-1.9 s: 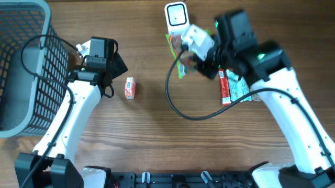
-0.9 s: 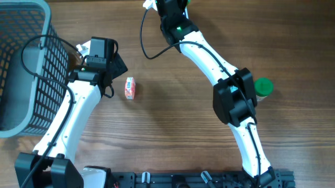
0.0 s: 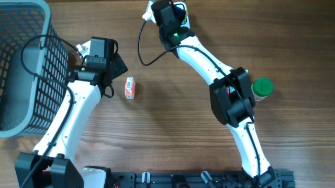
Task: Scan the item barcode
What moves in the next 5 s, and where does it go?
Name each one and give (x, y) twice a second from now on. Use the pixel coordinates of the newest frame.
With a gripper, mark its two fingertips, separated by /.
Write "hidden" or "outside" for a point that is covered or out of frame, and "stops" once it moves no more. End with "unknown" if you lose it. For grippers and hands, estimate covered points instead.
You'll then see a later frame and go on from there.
green and clear snack bag: (175, 15) (194, 51) (212, 88) (217, 95) stops
small red and white packet: (130, 88) (130, 88) (130, 88) (130, 88) (130, 88) (130, 88) (137, 86) (146, 84) (170, 86) (166, 89) (162, 90)
robot's right gripper: (174, 11)/(174, 11) (178, 15)/(178, 14) (211, 77)/(212, 77) (215, 85)/(235, 75) (182, 66)/(194, 67) (135, 85)/(145, 85) (129, 88)/(133, 88) (150, 82)/(150, 82) (177, 87)/(179, 87) (160, 91)/(168, 89) (163, 87)/(169, 87)

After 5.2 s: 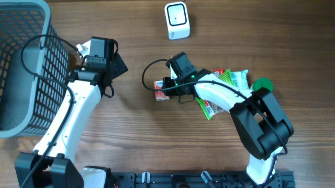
small red and white packet: (161, 90) (160, 90) (161, 89) (168, 80) hidden hidden (178, 9) (184, 21) (196, 57) (192, 90) (193, 94)
robot's right gripper: (163, 89)/(167, 89) (161, 86)/(167, 86) (163, 89)/(169, 89) (173, 81)/(173, 81) (209, 53)/(209, 53) (188, 19)/(188, 19) (176, 11)/(176, 11) (184, 12)/(184, 11) (202, 44)/(203, 44) (189, 83)/(201, 79) (211, 61)/(237, 60)

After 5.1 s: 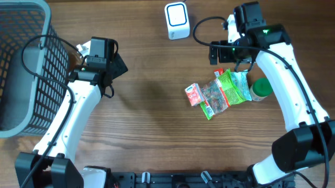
robot's left gripper: (93, 77)/(117, 64) (93, 77)/(117, 64) (93, 77)/(117, 64) (93, 77)/(117, 64) (93, 77)/(117, 64) (93, 77)/(117, 64) (93, 77)/(117, 64) (93, 77)/(117, 64) (76, 70)/(102, 54) (27, 124)/(52, 110) (32, 144)/(56, 130)
robot's right gripper: (210, 57)/(236, 56) (208, 45)/(234, 44) (229, 35)/(262, 31) (263, 63)/(304, 56) (273, 108)/(312, 105) (241, 94)/(270, 88) (232, 99)/(258, 94) stops

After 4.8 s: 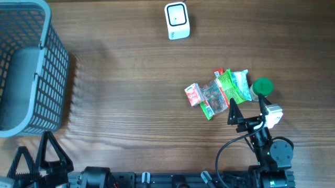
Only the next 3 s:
robot's left gripper: (23, 146)/(47, 131) (40, 115)/(58, 107) (77, 95)/(94, 91) (88, 99)/(112, 95) (92, 101)/(117, 99) stops

